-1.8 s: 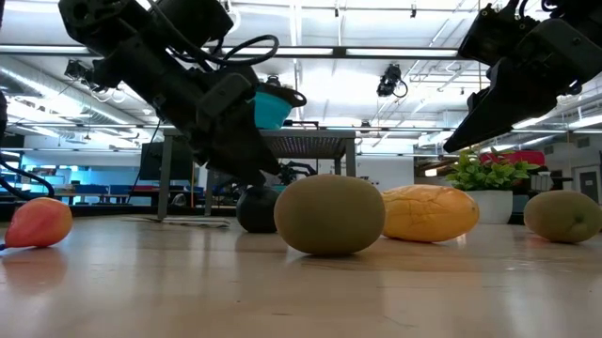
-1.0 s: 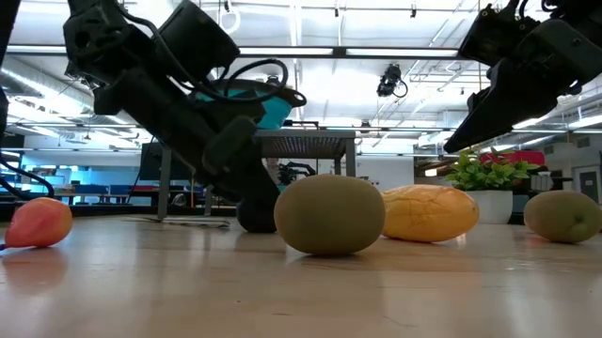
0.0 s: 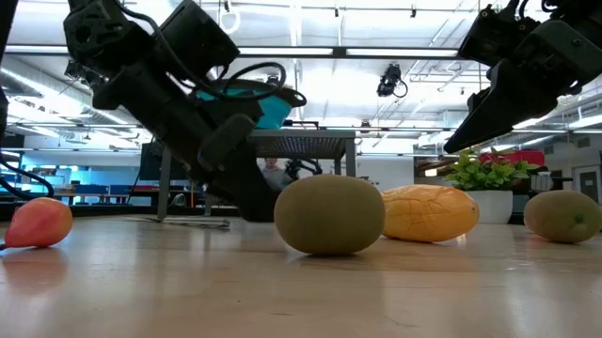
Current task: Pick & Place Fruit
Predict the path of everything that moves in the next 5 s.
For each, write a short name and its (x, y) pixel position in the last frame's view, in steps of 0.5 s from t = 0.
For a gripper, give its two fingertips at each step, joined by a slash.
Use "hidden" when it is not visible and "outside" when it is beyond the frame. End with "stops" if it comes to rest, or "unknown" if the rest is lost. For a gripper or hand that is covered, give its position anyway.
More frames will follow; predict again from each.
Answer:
dark avocado: (261, 199) (247, 127) (234, 56) hidden hidden hidden hidden hidden hidden hidden hidden
robot's left gripper: (266, 208)/(280, 206) (284, 79)/(291, 53) (234, 42)/(250, 32) (233, 82)/(252, 75) (232, 82)/(256, 75) (225, 40)/(245, 21) (214, 80)/(214, 42) (189, 118)/(198, 86) (130, 178)/(147, 134) (107, 182)/(129, 140) (62, 209)/(89, 172)
robot's right gripper: (456, 141)/(447, 150) (457, 141)/(447, 150) (453, 138)/(443, 147) (453, 137)/(443, 146) (453, 138)/(443, 147) (454, 139)/(444, 147) (452, 137)/(443, 146) (445, 132)/(434, 137) (461, 128)/(441, 138) (537, 174)/(499, 183) (566, 169)/(516, 181)

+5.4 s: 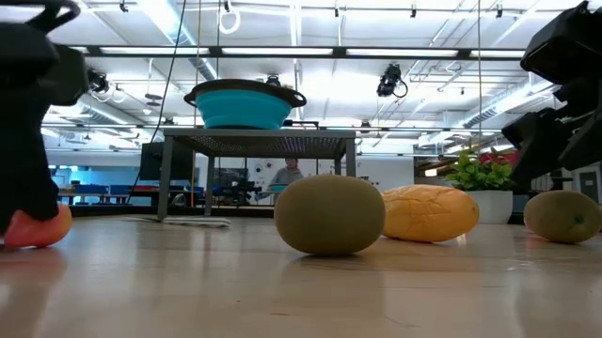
red pear: (39, 223) (37, 223) (30, 222) (38, 215) (113, 185) (248, 97) (286, 31) (267, 61) hidden hidden hidden
robot's left gripper: (19, 235)/(53, 218) (1, 239)/(41, 228) (16, 235)/(45, 226) (34, 228)/(53, 221) (104, 200)/(122, 191) (254, 105)/(272, 98) (293, 20)/(306, 18) (258, 64)/(270, 67) (253, 71)/(272, 75) (269, 36)/(291, 23) outside
robot's right gripper: (565, 165)/(515, 179) (565, 165)/(515, 179) (565, 165)/(515, 179) (565, 166)/(515, 179) (565, 165)/(515, 179) (567, 169)/(517, 181) (567, 170)/(518, 183) (565, 171)/(516, 183) (565, 173)/(517, 185) (547, 166)/(504, 180) (530, 134)/(490, 154)

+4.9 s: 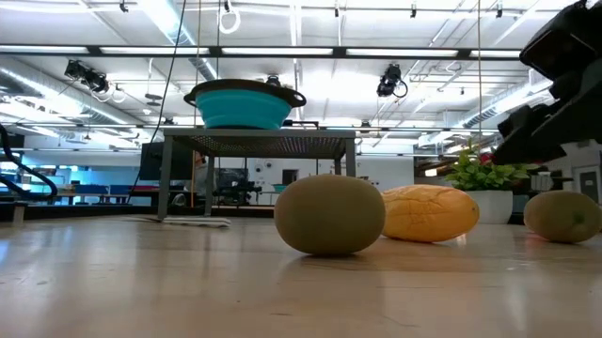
robot's left gripper: outside (284, 27)/outside (282, 74)/(310, 32) (222, 112)/(229, 24) outside outside outside outside outside outside outside
robot's right gripper: (535, 139)/(493, 158) (518, 133)/(483, 152) (517, 134)/(482, 152) (517, 135)/(482, 153) (514, 134)/(480, 151) stops

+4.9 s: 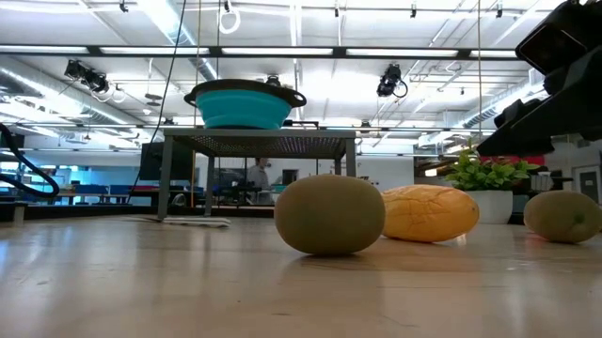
small round orange fruit: hidden hidden hidden hidden (239, 45) (246, 58) hidden hidden hidden hidden hidden
oblong yellow-orange papaya: (426, 213) (426, 213) (426, 213) (426, 213) (426, 213) (426, 213) (426, 213) (426, 213) (426, 213) (426, 213) (405, 211)
robot's left gripper: outside outside outside (77, 106)/(89, 87) (269, 48)/(279, 35) (257, 58)/(268, 54) (243, 74)/(263, 69) (270, 31)/(288, 15) (289, 53)/(298, 23) (296, 110)/(311, 101) (280, 88)/(289, 78)
robot's right gripper: (513, 133)/(480, 151) (511, 134)/(478, 151) (507, 133)/(476, 150) (505, 126)/(474, 145) (506, 116)/(474, 138) (519, 124)/(482, 145) (516, 146)/(483, 162) (508, 145)/(479, 160) (459, 119)/(442, 131) (433, 140)/(414, 154) (417, 155)/(405, 170)

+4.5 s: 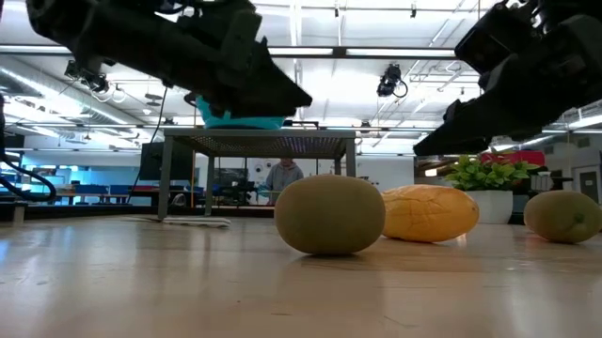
oblong yellow-orange papaya: (426, 213) (405, 211) (385, 208) (378, 210) (371, 211) (364, 206) (349, 190) (301, 129) (278, 105) (263, 79) (256, 70)
robot's left gripper: (296, 110)/(311, 101) (280, 88)/(289, 78) (242, 118)/(244, 107) (240, 121)/(239, 112) (240, 120)/(240, 115) (252, 112)/(257, 109) (254, 114)/(260, 111) (257, 92)/(261, 87) (231, 45)/(228, 34) (243, 64)/(232, 53) (253, 83)/(243, 76)
robot's right gripper: (433, 140)/(414, 154) (417, 155)/(405, 170) (398, 205)/(394, 207) (391, 201)/(386, 198) (375, 235)/(372, 223) (363, 225)/(360, 210) (349, 204)/(349, 191) (300, 126)/(315, 121) (284, 116)/(301, 108) (273, 82)/(289, 77) (265, 78)/(278, 74)

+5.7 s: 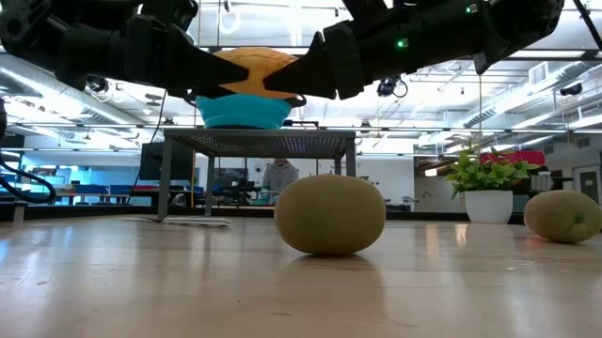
oblong yellow-orange papaya: (254, 73) (255, 81) (256, 88) (259, 94) (252, 27) (244, 44) (240, 69) hidden hidden hidden hidden
robot's left gripper: (262, 84)/(251, 76) (260, 83)/(253, 78) (259, 93)/(255, 92) (258, 103)/(257, 102) (250, 43)/(257, 37) (227, 40)/(244, 41) (227, 76)/(243, 74) (228, 77)/(250, 73) (248, 44)/(258, 22) (243, 81)/(242, 57) (252, 81)/(239, 51)
robot's right gripper: (266, 83)/(278, 79) (267, 87)/(280, 82) (272, 93)/(286, 85) (275, 95)/(295, 82) (296, 63)/(323, 47) (289, 94)/(314, 80) (290, 96)/(315, 83) (290, 100)/(315, 86) (273, 93)/(292, 86) (310, 151)/(321, 143) (419, 126)/(388, 142)

